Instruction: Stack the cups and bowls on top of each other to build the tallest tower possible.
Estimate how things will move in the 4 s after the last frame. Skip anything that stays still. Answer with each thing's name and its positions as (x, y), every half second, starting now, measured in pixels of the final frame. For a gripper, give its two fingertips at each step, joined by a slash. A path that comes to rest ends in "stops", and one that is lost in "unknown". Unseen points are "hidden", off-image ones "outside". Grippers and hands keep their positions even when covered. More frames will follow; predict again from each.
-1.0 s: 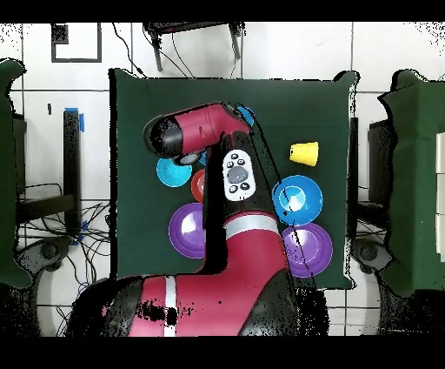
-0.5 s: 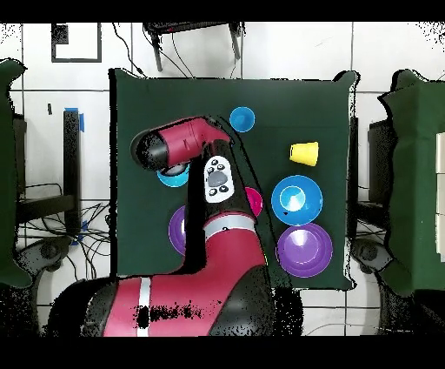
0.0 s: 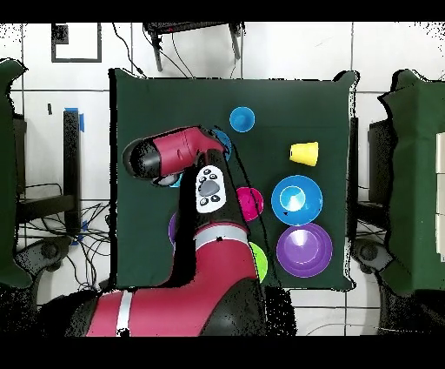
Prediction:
gripper: (174, 163)/(187, 160) (168, 175)/(180, 173) (159, 179)/(171, 178) (156, 184)/(168, 183) (157, 183)/(169, 182) (164, 174)/(177, 175) (169, 173)/(182, 174) (171, 174)/(184, 175) (165, 173)/(178, 174)

